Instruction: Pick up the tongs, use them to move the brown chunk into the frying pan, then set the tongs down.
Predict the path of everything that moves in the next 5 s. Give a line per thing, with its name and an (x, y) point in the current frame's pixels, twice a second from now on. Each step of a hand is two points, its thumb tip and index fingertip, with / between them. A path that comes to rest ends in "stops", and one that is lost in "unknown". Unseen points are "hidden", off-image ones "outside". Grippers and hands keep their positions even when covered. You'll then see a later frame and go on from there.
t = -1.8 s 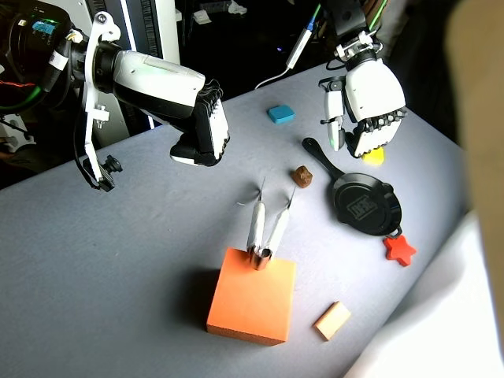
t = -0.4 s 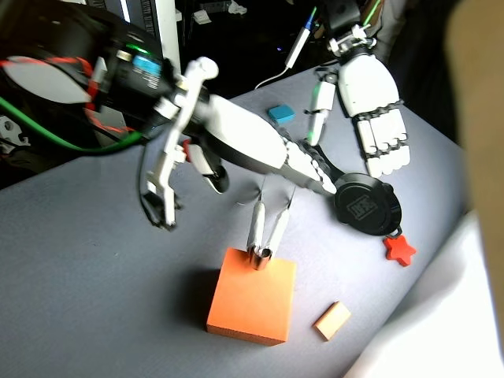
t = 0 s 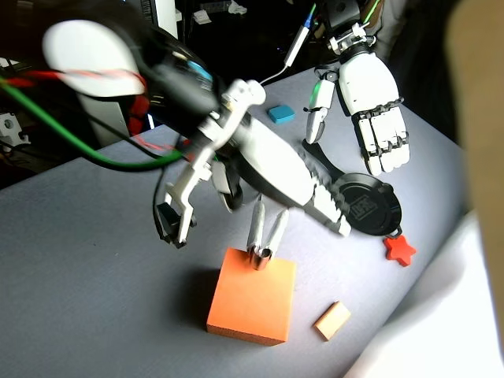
white-handled metal tongs: (268, 224) (268, 224) (268, 224) (267, 223) (266, 223) (267, 210) (266, 191) (266, 168) (265, 157) (274, 157) (278, 163)
large orange cube: (252, 297) (252, 297) (252, 297) (252, 297) (251, 297) (245, 295) (239, 292) stops
left robot hand: (234, 209)/(346, 233) (240, 224)/(341, 254) (239, 227)/(332, 257) (239, 234)/(321, 265) (239, 241)/(310, 272) (243, 239)/(290, 264) (242, 226)/(272, 249) (247, 201)/(270, 230) (250, 188)/(267, 218) (257, 183)/(275, 211) (261, 187)/(278, 215)
right robot hand: (310, 143)/(376, 174) (324, 143)/(391, 173) (323, 143)/(391, 173) (323, 143)/(391, 173) (323, 143)/(391, 172) (323, 142)/(391, 171) (329, 142)/(396, 170) (346, 142)/(415, 167) (368, 142)/(445, 165) (369, 141)/(448, 165) (370, 141)/(449, 165)

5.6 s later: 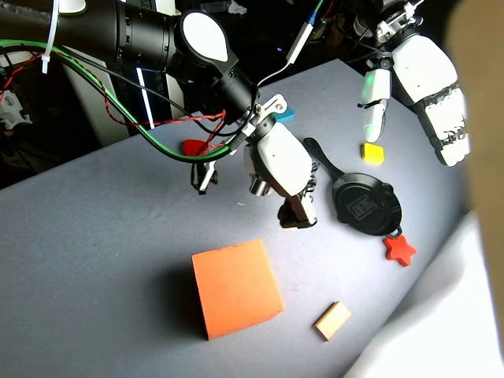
white-handled metal tongs: (282, 171) (279, 176) (277, 175) (273, 171) (283, 170) (309, 178) (324, 194) (331, 201) (332, 202) (330, 199) (302, 184)
brown chunk: hidden hidden hidden hidden (311, 172) (333, 172) hidden (358, 196) (359, 196) (360, 201) (360, 205)
left robot hand: (266, 192)/(282, 220) (262, 197)/(280, 225) (259, 198)/(263, 215) (252, 191)/(247, 199) (259, 187)/(248, 189) (282, 194)/(272, 198) (301, 211)/(291, 219) (310, 218)/(303, 232) (311, 216)/(310, 235) (310, 212)/(313, 233) (277, 197)/(285, 221)
right robot hand: (371, 141)/(450, 165) (369, 141)/(447, 165) (369, 141)/(446, 166) (367, 141)/(444, 167) (366, 142)/(443, 167) (365, 142)/(442, 167) stops

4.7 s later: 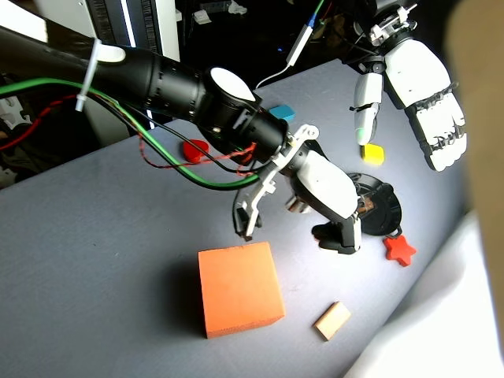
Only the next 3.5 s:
white-handled metal tongs: (328, 197) (285, 176) (246, 191) (249, 202) (251, 213) (254, 222) (254, 221) (250, 239)
left robot hand: (309, 210)/(313, 232) (256, 188)/(265, 213) (214, 202)/(222, 233) (220, 204)/(237, 238) (225, 206)/(252, 244) (228, 202)/(265, 245) (220, 174)/(269, 231) (167, 178)/(176, 211)
right robot hand: (362, 144)/(439, 170) (362, 144)/(439, 170) (348, 145)/(419, 173) (330, 147)/(396, 178) (312, 149)/(374, 183) (298, 150)/(357, 187) (302, 150)/(361, 186) (310, 150)/(348, 165)

